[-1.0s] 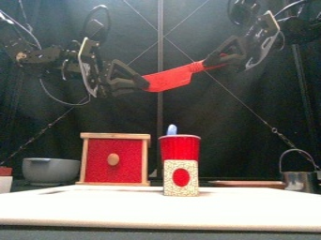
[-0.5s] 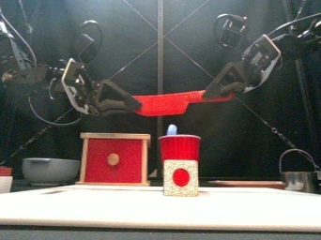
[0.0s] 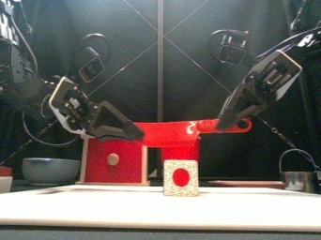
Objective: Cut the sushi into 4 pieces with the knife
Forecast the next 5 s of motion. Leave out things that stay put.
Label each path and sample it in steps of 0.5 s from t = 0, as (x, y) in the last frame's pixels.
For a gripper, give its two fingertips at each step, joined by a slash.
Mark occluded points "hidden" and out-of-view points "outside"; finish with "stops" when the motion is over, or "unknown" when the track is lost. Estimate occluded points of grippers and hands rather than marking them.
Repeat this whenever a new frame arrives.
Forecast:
red plastic knife: (188, 131) (192, 146) (192, 146) (193, 146) (194, 149) (195, 158) (195, 170) (197, 152) (200, 148) (200, 145) (197, 157)
robot's left gripper: (126, 138)/(125, 138) (127, 150)/(126, 150) (128, 148)/(127, 148) (127, 152)/(126, 151) (129, 143)/(129, 143) (124, 173)/(124, 173) (128, 176)/(128, 176) (132, 131)/(132, 131) (129, 157)/(129, 157) (129, 150)/(129, 150) (122, 170)/(122, 171)
robot's right gripper: (217, 123)/(216, 124) (220, 141)/(219, 141) (220, 133)/(219, 134) (218, 130)/(218, 131) (219, 133)/(218, 134) (220, 164)/(219, 164) (218, 163)/(217, 163) (220, 128)/(220, 128) (225, 136)/(224, 137) (224, 130)/(222, 130) (222, 144)/(221, 145)

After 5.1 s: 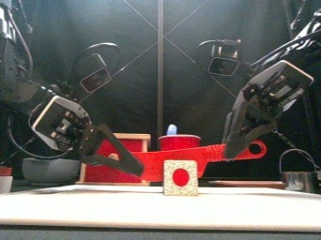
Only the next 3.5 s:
red plastic knife: (196, 160) (202, 175) (202, 169) (201, 147) (203, 137) (205, 144) (204, 152) (203, 159)
robot's left gripper: (121, 177)/(121, 177) (122, 193)/(122, 194) (127, 164)/(127, 164) (130, 136)/(130, 135) (127, 155)/(126, 155) (131, 128)/(130, 127) (121, 154)/(120, 154) (114, 200)/(113, 201)
robot's right gripper: (222, 152)/(221, 153) (223, 170)/(222, 170) (226, 134)/(224, 135) (227, 124)/(226, 125) (234, 132)/(232, 133) (234, 131)/(232, 132) (233, 129)/(231, 130) (234, 163)/(232, 164)

